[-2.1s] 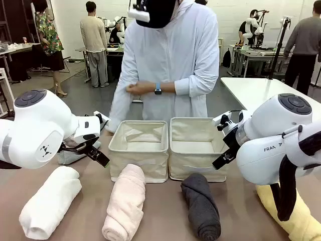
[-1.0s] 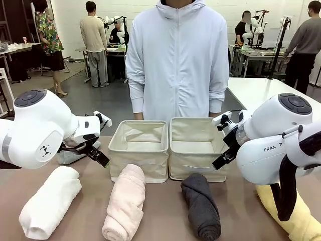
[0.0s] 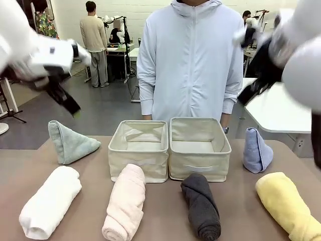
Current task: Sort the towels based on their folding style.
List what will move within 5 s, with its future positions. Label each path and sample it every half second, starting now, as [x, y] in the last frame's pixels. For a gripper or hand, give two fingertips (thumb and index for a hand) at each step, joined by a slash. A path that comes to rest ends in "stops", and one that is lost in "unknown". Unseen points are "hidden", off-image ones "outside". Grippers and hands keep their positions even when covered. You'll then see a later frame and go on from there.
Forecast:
white rolled towel: [51, 202] [51, 202] [51, 202] [51, 202] [51, 202] [51, 202] [51, 202] [50, 197] [48, 188] [111, 108] [185, 107]
hand on the left: [150, 131]/[148, 138] [150, 131]/[148, 138] [150, 131]/[148, 138] [150, 129]/[148, 136] [153, 119]/[151, 127] [148, 99]/[144, 108] [99, 156]/[69, 165] [72, 188]/[32, 195] [63, 186]/[24, 189] [119, 98]/[92, 106] [191, 95]/[197, 99]
hand on the right: [220, 141]/[221, 148] [220, 141]/[221, 148] [220, 141]/[222, 148] [221, 142]/[222, 149] [220, 141]/[221, 149] [218, 141]/[220, 148] [214, 137]/[215, 144] [211, 134]/[212, 141] [210, 134]/[211, 141] [218, 140]/[219, 147] [222, 142]/[224, 149]
robot's left gripper: [77, 116]/[59, 99] [74, 97]/[54, 79] [59, 98]/[53, 88] outside/[19, 79] outside/[10, 77] outside/[13, 79] outside/[11, 80] outside/[11, 80] outside/[12, 80] [28, 93]/[35, 96] [43, 106]/[41, 105]
robot's right gripper: [264, 89]/[241, 105] [270, 75]/[244, 92] [275, 77]/[258, 82] [305, 70]/[310, 55] outside outside stops

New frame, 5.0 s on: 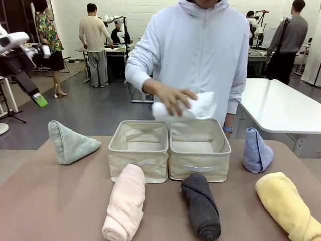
white rolled towel: [185, 107] [198, 122] [195, 138] [195, 142] stops
green triangle-folded towel: [71, 144] [71, 144] [71, 144] [71, 144] [71, 144] [70, 143] [55, 136] [35, 125] [35, 120] [35, 114] [26, 123]
hand on the left: [191, 95]/[197, 99] [203, 110]/[214, 114] [202, 130]/[209, 137] [188, 108]/[188, 113] [150, 121]/[149, 128] [136, 131]/[133, 139] [136, 130]/[133, 138] [140, 126]/[137, 134] [148, 119]/[145, 125] [156, 111]/[153, 117] [172, 131]/[169, 143]
hand on the right: [222, 142]/[224, 149] [223, 142]/[225, 150] [221, 141]/[223, 148] [217, 139]/[219, 147] [209, 137]/[210, 145] [205, 135]/[206, 143] [205, 136]/[206, 144] [206, 137]/[208, 145] [210, 138]/[211, 146] [213, 139]/[215, 147] [213, 139]/[215, 146]
robot's left gripper: [43, 106]/[41, 105] [59, 124]/[51, 118] [58, 128]/[48, 119] [60, 136]/[50, 126] [56, 137]/[54, 135] [57, 135]/[53, 131] [54, 128]/[53, 127] outside outside outside [8, 80]/[10, 78]

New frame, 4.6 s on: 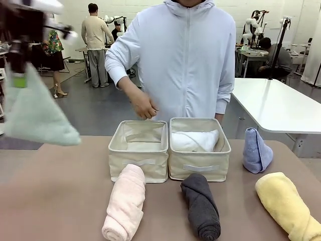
dark gray rolled towel: [202, 206] [202, 207] [203, 207] [203, 207] [196, 186] [190, 164] [190, 150] [195, 142] [197, 140] [196, 146] [196, 150]
green triangle-folded towel: [35, 113] [23, 125] [12, 137] [1, 150] [29, 137] [58, 124] [54, 123] [28, 130] [31, 127] [82, 116] [116, 118]
hand on the left: [158, 109]/[155, 115] [176, 136]/[172, 150] [193, 163]/[190, 184] [211, 190]/[207, 219] [205, 174]/[198, 197] [200, 157]/[188, 174] [199, 144]/[191, 157] [201, 134]/[203, 143] [202, 132]/[209, 140] [199, 141]/[206, 149] [196, 144]/[203, 153]
hand on the right: [214, 140]/[215, 147] [213, 138]/[215, 146] [213, 137]/[214, 145] [212, 136]/[214, 144] [214, 137]/[215, 145] [215, 138]/[217, 146] [217, 139]/[218, 146] [218, 139]/[219, 147] [219, 140]/[220, 148] stops
robot's left gripper: [17, 87]/[18, 85] outside outside outside outside [38, 90]/[40, 89] [26, 89]/[29, 89] outside outside [69, 91]/[71, 91] [105, 95]/[105, 95]

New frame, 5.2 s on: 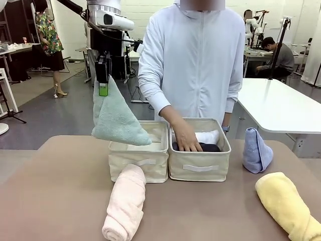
green triangle-folded towel: [116, 118] [125, 122] [137, 128] [136, 137] [131, 142] [128, 144] stops
hand on the left: [196, 144]/[203, 153] [197, 116]/[199, 122] [181, 108]/[181, 114] [159, 124]/[157, 132] [151, 128]/[148, 136] [142, 130]/[139, 138] [142, 131]/[139, 139] [142, 132]/[139, 139] [143, 131]/[140, 139] [146, 131]/[143, 138] [150, 130]/[147, 138]
hand on the right: [221, 141]/[222, 148] [223, 142]/[224, 149] [224, 143]/[225, 150] [221, 141]/[223, 148] [214, 137]/[216, 145] [210, 135]/[211, 142] [210, 135]/[212, 143] [211, 135]/[213, 143] [212, 135]/[213, 142] [213, 134]/[215, 142] [216, 134]/[217, 142]
robot's left gripper: [104, 95]/[105, 94] [114, 99]/[115, 98] [128, 106]/[129, 104] [129, 121]/[130, 119] [124, 135]/[125, 133] [121, 139]/[124, 132] [121, 138]/[124, 130] [119, 124]/[124, 115] [66, 90]/[80, 80] [50, 113]/[63, 102] [48, 106]/[61, 95]

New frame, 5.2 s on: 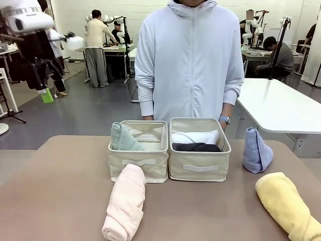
yellow rolled towel: [290, 209] [290, 209] [290, 209] [290, 209] [290, 209] [290, 210] [290, 209] [285, 191] [258, 149] [206, 111] [199, 131]
hand on the left: [151, 130]/[148, 138] [151, 130]/[149, 137] [151, 129]/[149, 137] [152, 128]/[150, 136] [154, 127]/[152, 135] [155, 126]/[153, 134] [157, 127]/[155, 135] [156, 128]/[154, 135] stops
hand on the right: [217, 134]/[218, 142] [225, 129]/[229, 139] [233, 124]/[241, 136] [243, 136]/[259, 150] [255, 176]/[286, 192] [267, 209]/[308, 225] [273, 207]/[307, 224] [268, 182]/[304, 198] [241, 134]/[267, 144] [201, 93]/[203, 118] [189, 124]/[193, 140]
robot's left gripper: [48, 100]/[62, 90] outside/[22, 65] outside/[7, 77] outside/[9, 73] stops
robot's right gripper: outside outside outside [286, 122]/[288, 131] outside outside outside outside outside [300, 108]/[292, 109] [301, 106]/[293, 107]

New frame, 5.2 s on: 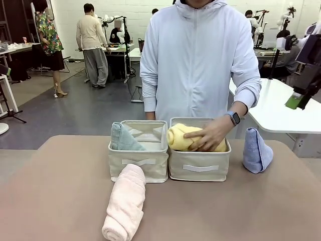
yellow rolled towel: [197, 139] [198, 145] [199, 153] stops
blue triangle-folded towel: [257, 153] [257, 153] [257, 153] [257, 153] [257, 153] [257, 153] [257, 153] [256, 152] [256, 152] [262, 130] [265, 117]
hand on the left: [154, 128]/[152, 136] [154, 128]/[152, 136] [154, 128]/[152, 136] [152, 128]/[150, 136] [150, 129]/[147, 136] [146, 130]/[144, 137] [143, 131]/[141, 138] [143, 131]/[140, 139] [146, 126]/[143, 134] [153, 152]/[142, 162] [157, 168]/[141, 179]
hand on the right: [184, 136]/[190, 149] [185, 143]/[195, 152] [190, 150]/[200, 158] [193, 137]/[199, 146] [200, 123]/[203, 131] [207, 123]/[209, 130] [211, 127]/[213, 134] [212, 127]/[213, 135] [214, 129]/[216, 136] [217, 135]/[219, 143] [219, 140]/[221, 147]
robot's right gripper: [299, 108]/[289, 108] [272, 130]/[252, 128] [267, 138]/[246, 135] [268, 135]/[246, 133] [269, 134]/[245, 134] [266, 142]/[243, 143] [253, 144]/[247, 144] [252, 142]/[249, 142] [253, 141]/[249, 141] [262, 122]/[258, 122] [278, 97]/[273, 97]

